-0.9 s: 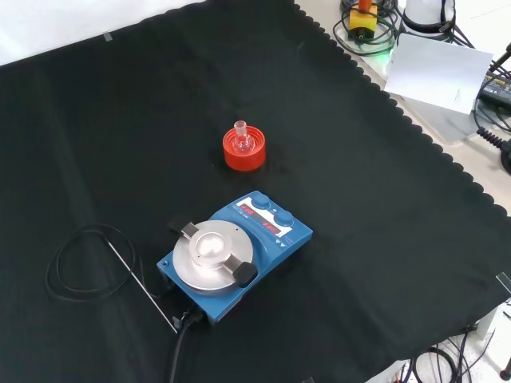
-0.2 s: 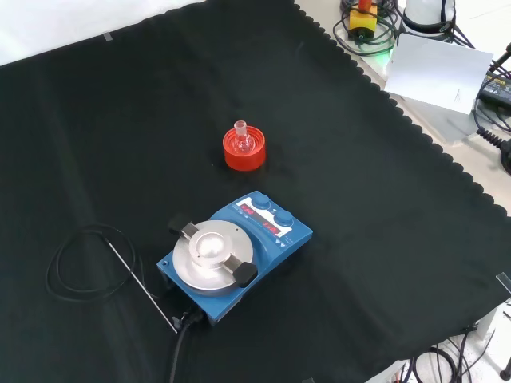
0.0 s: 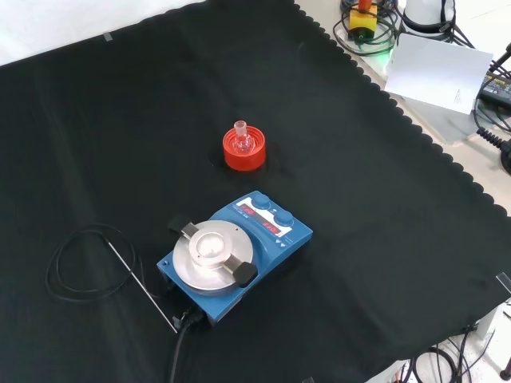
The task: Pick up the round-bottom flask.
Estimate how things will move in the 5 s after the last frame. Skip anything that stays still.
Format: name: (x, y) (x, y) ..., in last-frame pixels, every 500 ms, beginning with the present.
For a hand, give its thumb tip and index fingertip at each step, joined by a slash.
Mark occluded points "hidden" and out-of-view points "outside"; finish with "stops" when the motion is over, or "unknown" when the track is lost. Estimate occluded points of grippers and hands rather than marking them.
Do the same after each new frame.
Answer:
white five-fingered robot hand: outside outside outside outside (266, 85)/(222, 77) (267, 108)/(224, 104) (261, 122)/(221, 120) (258, 125)/(220, 124) (255, 128)/(219, 127) (252, 130)/(220, 130) (253, 131)/(225, 129)

